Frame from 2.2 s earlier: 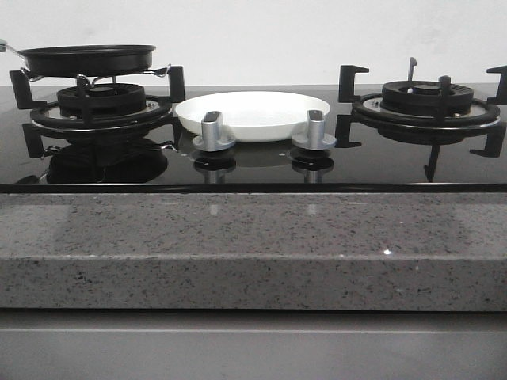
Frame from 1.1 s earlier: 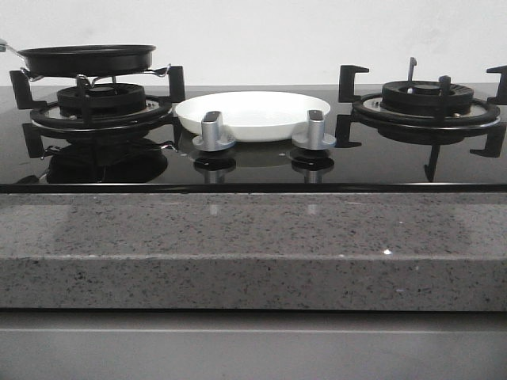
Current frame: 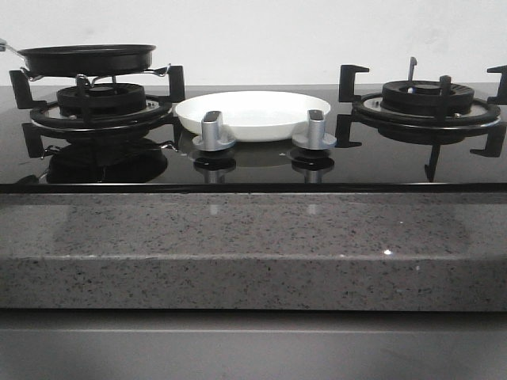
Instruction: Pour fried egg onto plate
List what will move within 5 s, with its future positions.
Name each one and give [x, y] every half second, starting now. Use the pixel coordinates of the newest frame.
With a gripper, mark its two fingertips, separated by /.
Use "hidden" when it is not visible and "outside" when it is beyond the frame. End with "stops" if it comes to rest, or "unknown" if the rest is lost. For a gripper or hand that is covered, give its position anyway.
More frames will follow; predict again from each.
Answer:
white plate: [253, 116] [253, 116] [253, 116] [253, 116] [253, 116] [253, 116] [253, 116] [253, 116] [252, 105] [251, 91] [250, 88]
right gripper: outside outside outside outside outside outside outside [316, 100]/[343, 105] [314, 98]/[332, 101] [314, 91]/[322, 91] [322, 86]/[327, 85]

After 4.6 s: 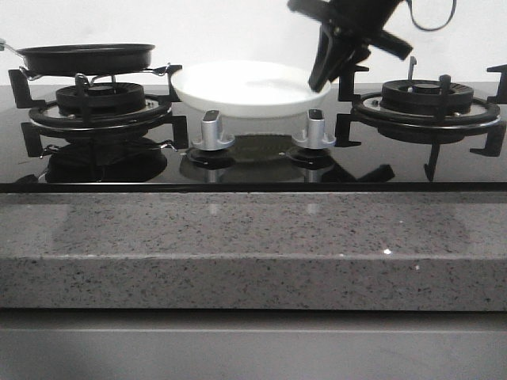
right gripper: [314, 89]/[320, 89] [324, 85]/[329, 84] [333, 80]/[339, 79] [335, 77]/[342, 76] stops

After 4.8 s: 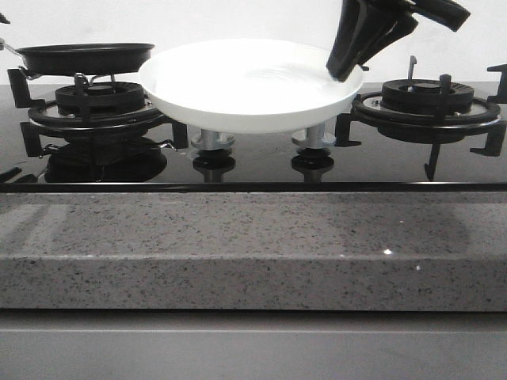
black frying pan: [86, 60] [97, 38] [108, 17] [133, 2] hidden [221, 8] [217, 10] [187, 8] [115, 10] [86, 30] [88, 53]
fried egg: hidden hidden hidden hidden hidden [226, 10] [234, 23] [264, 71] stops

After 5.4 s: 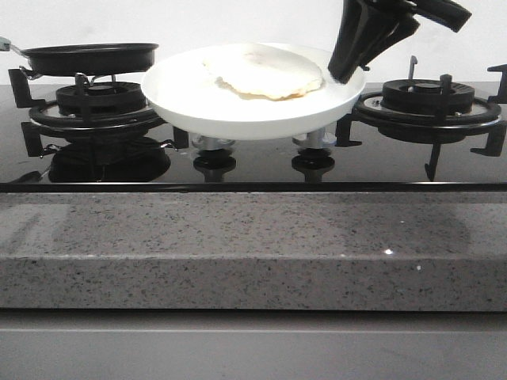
white plate: [253, 91] [253, 91] [253, 91] [253, 90] [246, 41] [263, 52] [267, 111] [265, 115] stops
fried egg: [264, 71] [264, 71] [264, 71] [264, 71] [262, 26] [274, 40] [279, 100] [276, 105] stops
right gripper: [337, 81]/[344, 80] [337, 81]/[344, 80] [337, 81]/[344, 80] [337, 80]/[344, 79] [329, 33]/[335, 32] [333, 50]/[339, 50] [333, 97]/[342, 100] [329, 10]/[357, 20] outside outside outside

